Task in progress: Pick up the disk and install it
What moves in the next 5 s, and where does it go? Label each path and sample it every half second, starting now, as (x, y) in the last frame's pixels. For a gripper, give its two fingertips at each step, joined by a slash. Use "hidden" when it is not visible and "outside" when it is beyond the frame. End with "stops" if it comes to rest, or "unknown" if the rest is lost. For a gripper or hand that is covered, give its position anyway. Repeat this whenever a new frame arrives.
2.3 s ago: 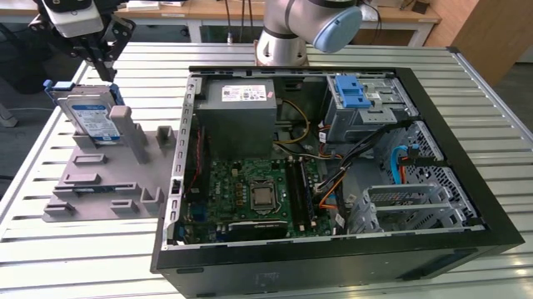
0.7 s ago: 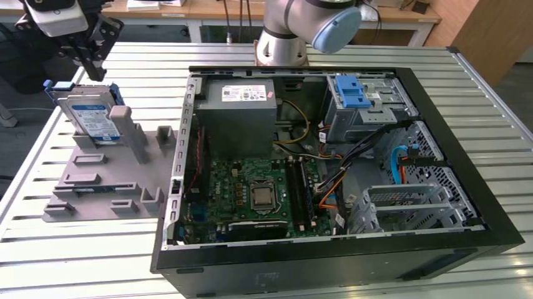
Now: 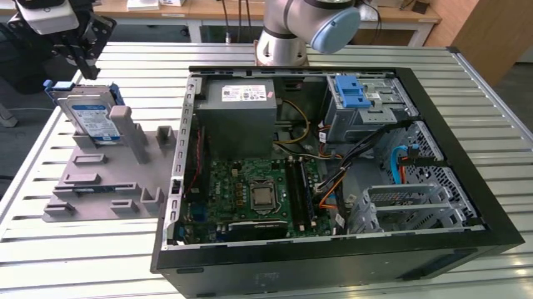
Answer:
gripper: (95, 79)/(95, 79) (90, 77)/(89, 77) (83, 77)/(83, 77) (79, 77)/(79, 77) (79, 77)/(78, 77) (78, 77)/(78, 77) (75, 77)/(75, 77) (70, 78)/(70, 78) (64, 78)/(63, 78) stops

